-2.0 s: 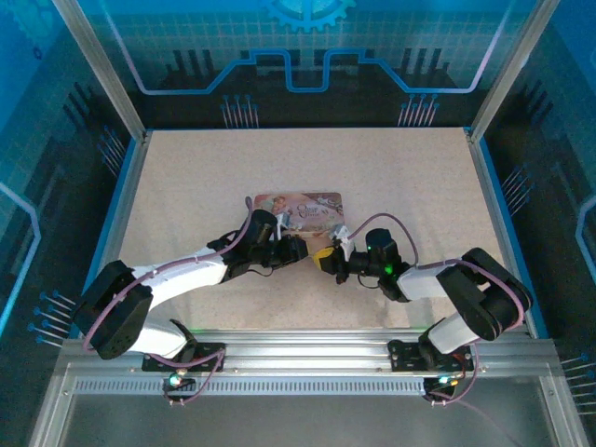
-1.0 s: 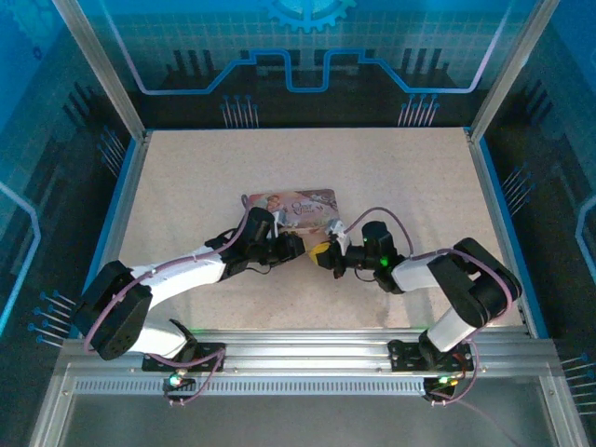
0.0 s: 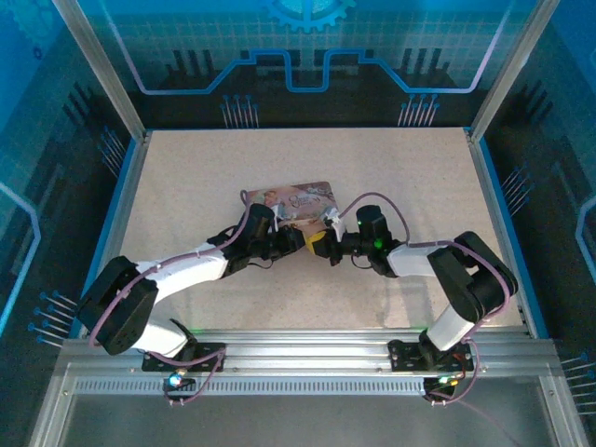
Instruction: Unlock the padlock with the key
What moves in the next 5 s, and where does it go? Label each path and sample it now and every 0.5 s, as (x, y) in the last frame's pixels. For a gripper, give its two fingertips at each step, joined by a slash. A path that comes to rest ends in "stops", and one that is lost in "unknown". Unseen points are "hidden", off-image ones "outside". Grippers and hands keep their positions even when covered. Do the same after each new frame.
pink illustrated tin box: (292, 214) (293, 214) (294, 213) (294, 216) (292, 222) (290, 226) stops
small blue padlock: (302, 242) (304, 243) (308, 246) (308, 250) (302, 257) (296, 264) (294, 264) stops
small silver key: (307, 244) (310, 246) (316, 250) (315, 255) (308, 263) (302, 270) (301, 270) (300, 269) (300, 269) (301, 269) (296, 271)
robot's left gripper: (301, 244)/(306, 242) (304, 246)/(308, 244) (307, 253)/(316, 248) (302, 257)/(319, 249) (279, 264)/(295, 253) (283, 271)/(292, 259) (289, 272)/(295, 260) (294, 270)/(299, 261) (295, 267)/(296, 264) (294, 266)/(295, 264) (290, 267)/(290, 266)
robot's right gripper: (306, 242)/(307, 242) (310, 245)/(310, 245) (313, 252)/(314, 252) (313, 259)/(313, 259) (309, 263)/(309, 263) (303, 270)/(303, 270) (300, 271)/(300, 271) (300, 269)/(300, 269) (300, 268)/(301, 268) (303, 263)/(313, 263) (307, 267)/(316, 253)

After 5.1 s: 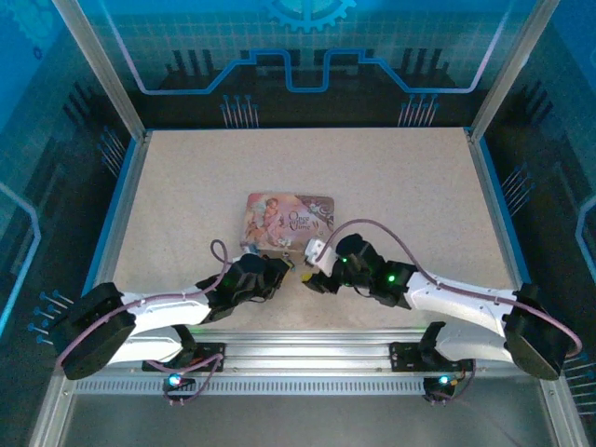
small silver key: (294, 271) (291, 272) (289, 271) (288, 271) (287, 270) (291, 267) (296, 264) stops
robot's left gripper: (288, 268)/(288, 266) (285, 268)/(285, 267) (285, 267)/(285, 266) (285, 267)/(285, 266) (284, 267)/(285, 266) (286, 265)/(286, 264) (291, 262)/(291, 261) (293, 261)/(293, 260) (292, 263)/(294, 257) (286, 268)/(292, 253) (260, 262)/(270, 243)
robot's right gripper: (304, 275)/(311, 258) (293, 284)/(295, 266) (291, 279)/(293, 266) (291, 274)/(293, 266) (292, 268)/(292, 268) (293, 267)/(293, 266) (298, 263)/(298, 263) stops

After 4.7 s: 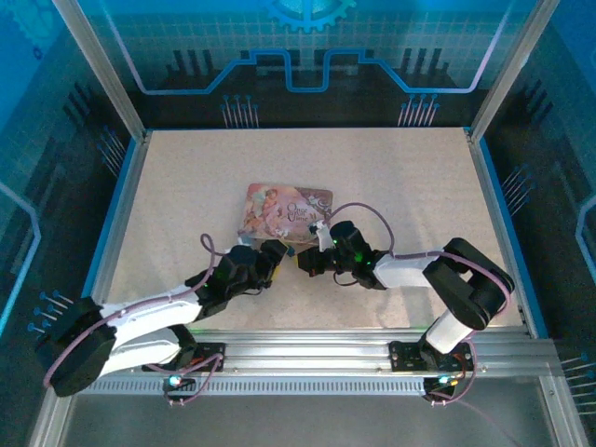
pink illustrated tin box: (286, 219) (286, 219) (286, 219) (288, 216) (291, 212) (293, 209) stops
small blue padlock: (289, 250) (289, 253) (284, 257) (287, 252) (293, 246) (298, 239) stops
small silver key: (296, 258) (295, 261) (282, 265) (285, 260) (289, 253) (293, 247) stops
robot's left gripper: (278, 265)/(286, 248) (251, 261)/(262, 242) (225, 243)/(242, 221) (237, 228)/(255, 210) (253, 232)/(271, 218) (250, 226)/(269, 213) (267, 211)/(287, 199) (279, 210)/(300, 199) stops
robot's right gripper: (295, 258)/(296, 258) (296, 260)/(299, 260) (296, 257)/(305, 255) (300, 252)/(312, 248) (300, 240)/(312, 235) (305, 244)/(319, 236) (303, 246)/(315, 238) (298, 241)/(310, 234) (296, 239)/(304, 234) stops

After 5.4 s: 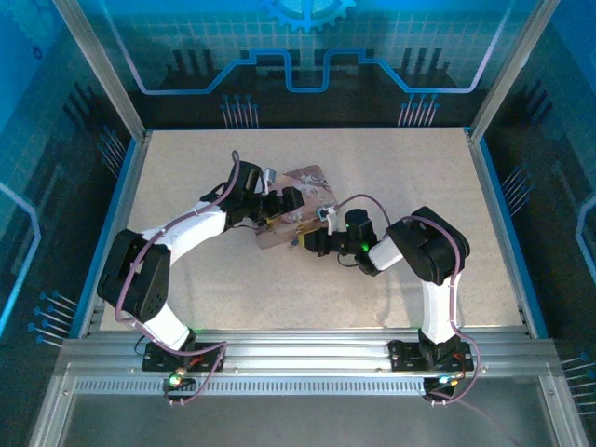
pink illustrated tin box: (293, 207) (293, 207) (292, 207) (289, 210) (287, 210) (286, 210) stops
small blue padlock: (296, 239) (298, 239) (302, 239) (306, 238) (308, 236) (310, 234) (312, 231) (320, 239) (330, 249) (340, 259) (348, 277)
small silver key: (292, 247) (293, 247) (297, 247) (301, 246) (303, 245) (305, 242) (306, 240) (315, 248) (326, 259) (337, 269) (346, 287)
robot's left gripper: (281, 214)/(302, 203) (280, 213)/(302, 203) (282, 216)/(303, 207) (284, 224)/(305, 214) (286, 225)/(307, 216) (286, 225)/(307, 216) (286, 225)/(307, 216) (284, 227)/(306, 217) (272, 222)/(296, 213) (234, 220)/(259, 209) (227, 223)/(252, 212)
robot's right gripper: (299, 238)/(301, 237) (301, 236)/(301, 236) (306, 235)/(306, 235) (310, 234)/(310, 234) (312, 233)/(312, 233) (313, 230)/(314, 230) (315, 229)/(315, 229) (316, 226)/(316, 226) (326, 229)/(326, 229) (343, 254)/(343, 254) (352, 273)/(353, 273)

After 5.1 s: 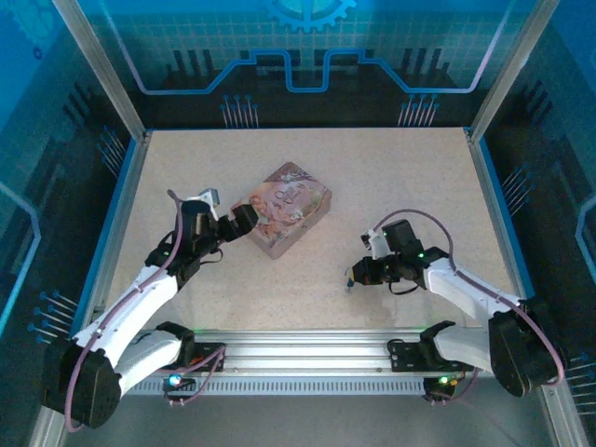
robot's left gripper: (227, 223)/(252, 212) (226, 225)/(250, 213) (226, 225)/(250, 213) (223, 224)/(247, 212) (215, 226)/(240, 212) (195, 210)/(225, 200) (183, 216)/(217, 208) (184, 213)/(217, 207) (189, 212)/(222, 208) (196, 211)/(227, 212) (195, 205)/(225, 205)
robot's right gripper: (352, 275)/(352, 275) (350, 281)/(351, 281) (347, 281)/(349, 281) (346, 273)/(354, 272) (362, 245)/(388, 243) (388, 223)/(422, 222) (401, 215)/(433, 218) (391, 209)/(422, 207) (388, 210)/(419, 207) stops

